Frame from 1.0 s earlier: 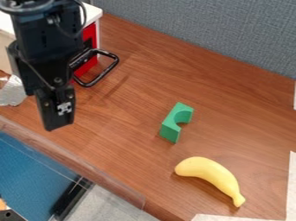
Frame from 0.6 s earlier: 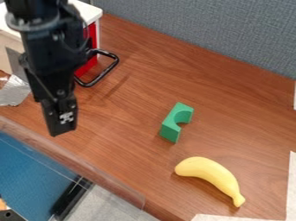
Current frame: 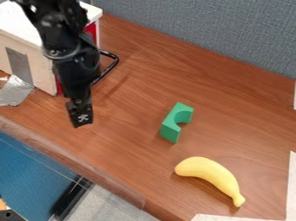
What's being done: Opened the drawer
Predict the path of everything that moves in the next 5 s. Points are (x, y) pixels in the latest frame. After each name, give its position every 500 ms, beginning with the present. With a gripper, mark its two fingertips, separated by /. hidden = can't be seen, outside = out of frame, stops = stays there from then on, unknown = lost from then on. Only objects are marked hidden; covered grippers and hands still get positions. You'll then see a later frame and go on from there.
wooden drawer with red front: (76, 58) (76, 58) (76, 58) (76, 58) (76, 58) (76, 58) (77, 59) (78, 60) (82, 63) (85, 65) (91, 68)
black robot gripper: (82, 125)/(68, 96) (100, 100)/(82, 75) (108, 84)/(89, 62) (117, 86)/(97, 65) (115, 87)/(100, 72) (109, 81)/(102, 76) (110, 81)/(103, 76) (113, 82)/(107, 77) (122, 84)/(115, 79) (130, 86)/(122, 81) (142, 90)/(134, 85)

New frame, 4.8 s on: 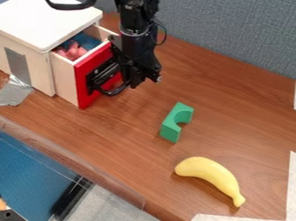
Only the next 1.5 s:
wooden drawer with red front: (88, 66) (96, 70) (100, 71) (101, 70)
black robot gripper: (135, 87)/(127, 83) (153, 93)/(145, 89) (160, 98)/(152, 94) (162, 95)/(154, 91)

